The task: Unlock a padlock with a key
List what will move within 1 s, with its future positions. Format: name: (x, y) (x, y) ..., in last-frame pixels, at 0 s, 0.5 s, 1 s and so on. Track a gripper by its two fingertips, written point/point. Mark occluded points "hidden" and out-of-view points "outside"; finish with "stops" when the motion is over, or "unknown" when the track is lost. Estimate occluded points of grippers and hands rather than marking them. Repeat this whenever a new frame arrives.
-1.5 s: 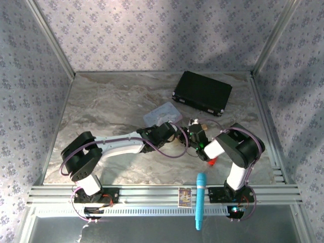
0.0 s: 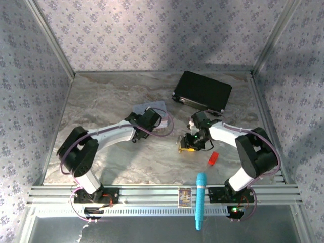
robot's left gripper: (132, 117)/(145, 125) (108, 110)/(128, 111) (77, 126)/(95, 120)
robot's right gripper: (182, 146)/(187, 147) (190, 124)/(208, 124) (221, 122)/(239, 124)

